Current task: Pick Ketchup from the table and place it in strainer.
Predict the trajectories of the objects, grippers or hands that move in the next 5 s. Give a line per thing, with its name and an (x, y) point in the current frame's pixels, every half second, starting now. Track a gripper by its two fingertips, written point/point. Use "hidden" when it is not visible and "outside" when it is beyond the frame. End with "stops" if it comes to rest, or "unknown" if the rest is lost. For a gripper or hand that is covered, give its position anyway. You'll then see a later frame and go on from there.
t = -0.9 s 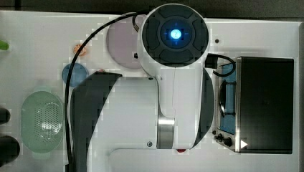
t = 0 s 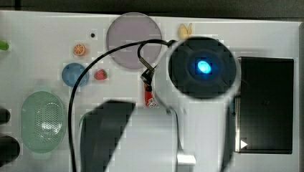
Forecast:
red ketchup bottle: (152, 98) hidden hidden hidden (152, 98) hidden hidden (109, 82) (51, 107) (38, 123) (46, 125)
gripper: (179, 106)/(154, 84) (168, 108)/(144, 101) (166, 101)/(143, 101) (165, 97)/(145, 100) (160, 102)/(144, 105) (159, 101)/(146, 102) (166, 100)/(149, 102) (118, 85)/(97, 86) (49, 114)/(28, 115) (37, 129)/(12, 128) (58, 125)/(35, 118)

